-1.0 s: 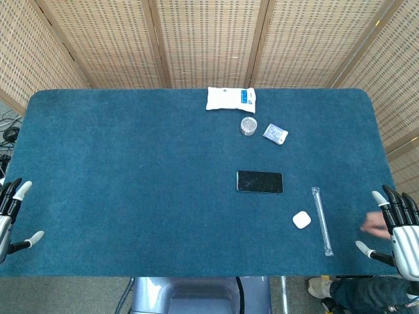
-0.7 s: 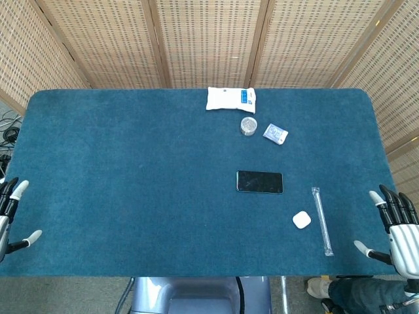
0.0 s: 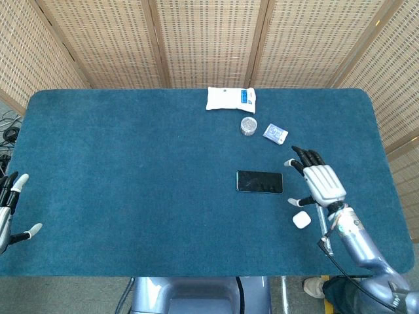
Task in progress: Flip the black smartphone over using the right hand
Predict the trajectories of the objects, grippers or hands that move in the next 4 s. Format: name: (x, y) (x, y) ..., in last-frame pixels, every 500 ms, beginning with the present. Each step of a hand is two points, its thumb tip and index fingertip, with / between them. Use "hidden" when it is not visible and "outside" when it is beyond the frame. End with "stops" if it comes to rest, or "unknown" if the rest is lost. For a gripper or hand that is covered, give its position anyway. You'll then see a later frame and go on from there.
black smartphone with light blue back: (259, 182) (259, 182) (259, 182) (260, 182) (260, 182) (254, 181) (243, 177) (246, 172) (262, 180)
right robot hand: (289, 200)/(285, 164) (251, 194)/(248, 163) (241, 195)/(240, 168) (241, 195)/(240, 169) (242, 195)/(242, 170) (239, 194)/(237, 169) (232, 189)/(231, 163) (246, 186)/(248, 157) (287, 189)/(289, 156)

